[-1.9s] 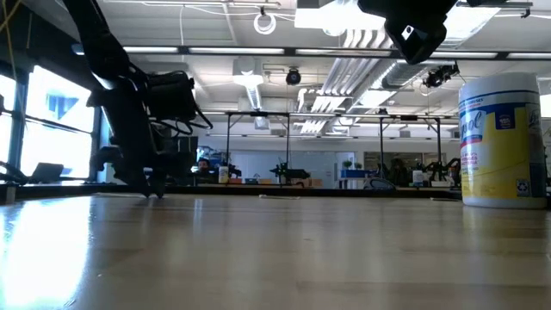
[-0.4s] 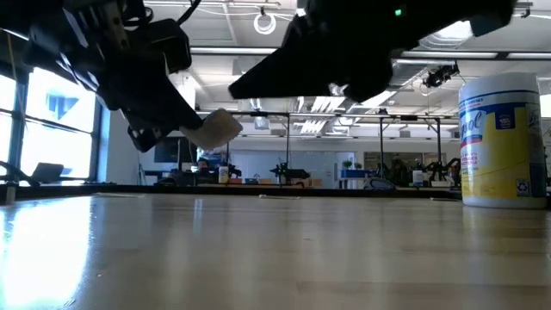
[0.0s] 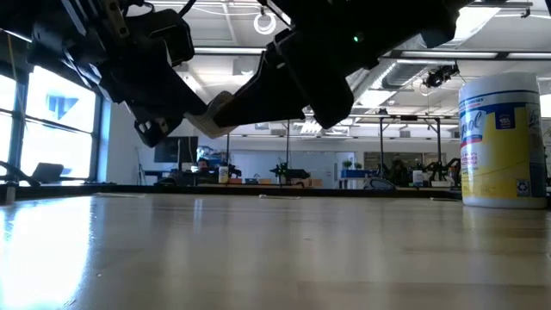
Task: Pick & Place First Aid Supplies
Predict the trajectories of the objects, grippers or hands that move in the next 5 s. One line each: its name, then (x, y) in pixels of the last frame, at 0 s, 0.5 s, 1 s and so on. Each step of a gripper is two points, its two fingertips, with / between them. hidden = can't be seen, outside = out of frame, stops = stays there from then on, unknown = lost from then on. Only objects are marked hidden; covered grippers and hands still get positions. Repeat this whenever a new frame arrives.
small white gauze packet: (213, 115) (222, 115) (251, 115) (389, 83) hidden hidden hidden hidden hidden hidden hidden
robot's left gripper: (203, 113)/(203, 113) (215, 113)/(215, 112) (210, 106)/(208, 90) (192, 128)/(190, 116) (191, 130)/(188, 118) (188, 130)/(186, 117) (185, 130)/(183, 116) (194, 124)/(194, 110) (200, 115)/(199, 100) stops
robot's right gripper: (217, 120)/(221, 113) (217, 120)/(217, 120) (239, 125)/(239, 125) (523, 46)/(523, 47) outside outside outside outside (402, 64)/(403, 64) (393, 123)/(402, 118) (414, 179)/(431, 174)

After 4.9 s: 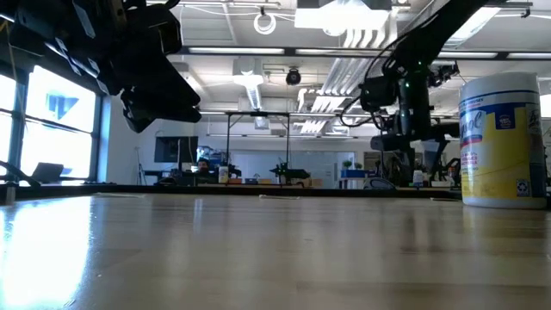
robot's right gripper: (411, 176)/(428, 171) (426, 192)/(442, 189) (423, 191)/(437, 190) (428, 196)/(441, 193) (426, 196)/(438, 194) (428, 198)/(440, 196) (421, 197)/(431, 197) (432, 192)/(442, 191) (434, 195)/(442, 195) (437, 185)/(442, 184) (445, 192)/(445, 192)

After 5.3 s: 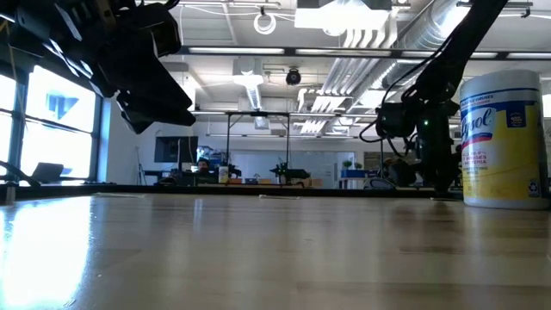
small white gauze packet: (445, 200) (432, 198) (389, 198) (383, 200) (376, 202) (371, 203) (371, 202) (371, 201) (377, 185) (414, 145) (534, 60)
robot's right gripper: (441, 193)/(442, 193) (434, 198)/(434, 198) (392, 199)/(392, 199) (368, 203)/(368, 203) (361, 189)/(364, 188) (355, 200)/(360, 198) (367, 205)/(370, 203) (368, 206)/(368, 206) (365, 174)/(365, 174) (383, 136)/(383, 136) outside

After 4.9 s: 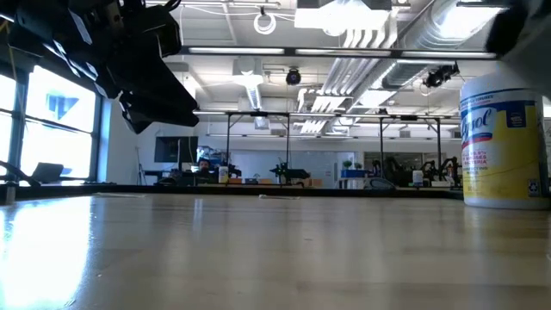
wrapped adhesive bandage: (279, 197) (279, 197) (279, 197) (279, 197) (279, 197) (279, 197) (279, 197) (280, 196) (283, 192) (275, 171) (268, 155)
robot's left gripper: (196, 121)/(195, 107) (197, 121)/(196, 107) (197, 121)/(196, 107) (206, 105)/(204, 89) (194, 69)/(190, 50) (188, 82)/(183, 65) (185, 88)/(179, 72) (184, 92)/(179, 77) (184, 102)/(181, 89) (198, 104)/(197, 100) (237, 93)/(235, 95)
robot's right gripper: (523, 29)/(523, 29) outside outside outside/(472, 16) (296, 127)/(304, 129) (276, 192)/(285, 189) (283, 198)/(291, 195) (294, 202)/(299, 202) (300, 204)/(300, 204) (294, 173)/(294, 173) (296, 161)/(296, 161)

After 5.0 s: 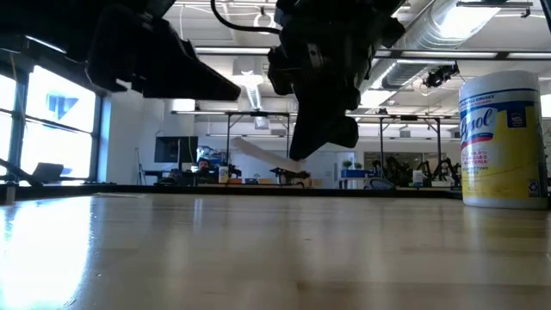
wrapped adhesive bandage: (268, 155) (258, 140) (256, 139) (230, 109) (191, 61) hidden hidden hidden hidden hidden hidden
robot's left gripper: (237, 93)/(235, 95) (238, 122)/(237, 136) (234, 136)/(233, 138) (225, 126)/(225, 126) outside outside outside outside (137, 112)/(146, 113) (152, 169)/(166, 170) (143, 179)/(158, 179)
robot's right gripper: (296, 161)/(296, 161) (286, 144)/(286, 144) (285, 144)/(285, 144) (304, 109)/(305, 117) (354, 62)/(355, 73) (377, 40)/(376, 54) (406, 11)/(401, 30) (405, 13)/(399, 32) outside (353, 51)/(355, 66) (341, 53)/(346, 66)

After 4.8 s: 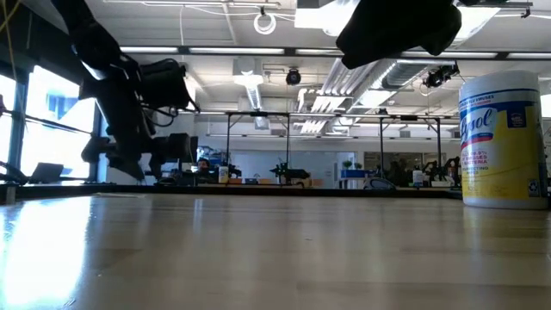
wrapped adhesive bandage: (120, 195) (119, 194) (127, 194) (153, 184) (121, 107) hidden hidden hidden hidden hidden hidden
robot's left gripper: (143, 176)/(157, 175) (139, 191)/(153, 192) (142, 195)/(145, 195) (176, 183)/(177, 183) (144, 87)/(144, 87) outside outside outside outside (123, 25)/(105, 7) (242, 18)/(243, 6)
robot's right gripper: (342, 53)/(347, 66) (340, 52)/(345, 65) (345, 54)/(349, 67) (355, 65)/(358, 76) (390, 93)/(389, 100) (409, 111)/(409, 115) (399, 105)/(400, 109) (395, 101)/(397, 107) (373, 75)/(373, 85) (300, 70)/(299, 71) (313, 105)/(313, 106)

